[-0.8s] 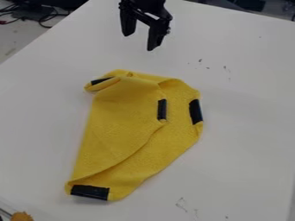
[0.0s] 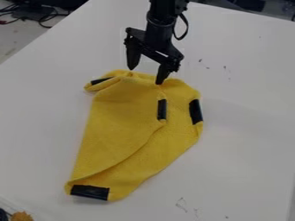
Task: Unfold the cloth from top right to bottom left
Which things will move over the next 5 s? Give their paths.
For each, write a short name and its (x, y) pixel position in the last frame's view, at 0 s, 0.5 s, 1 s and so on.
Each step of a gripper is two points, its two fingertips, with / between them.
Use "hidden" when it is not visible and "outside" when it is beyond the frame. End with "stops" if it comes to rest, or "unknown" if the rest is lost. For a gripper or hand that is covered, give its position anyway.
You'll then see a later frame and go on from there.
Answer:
black robot gripper: (131, 69)/(158, 84) (136, 83)/(165, 95) (141, 96)/(171, 106) (146, 110)/(178, 118) (151, 112)/(173, 117) (157, 113)/(167, 115) (155, 110)/(162, 112) (149, 106)/(167, 110) (147, 107)/(175, 114) (147, 109)/(172, 115) (149, 110)/(164, 113)

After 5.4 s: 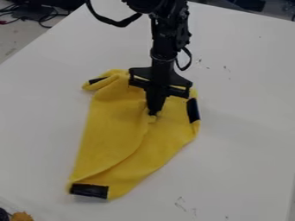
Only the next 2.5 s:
yellow cloth with black tape: (133, 131) (132, 130) (124, 126) (99, 125) (93, 127) (93, 127)
black robot gripper: (151, 111)/(157, 112) (122, 92)/(129, 93) (72, 86)/(78, 86) (28, 95)/(35, 95) (11, 104)/(28, 106) (0, 108)/(27, 112)

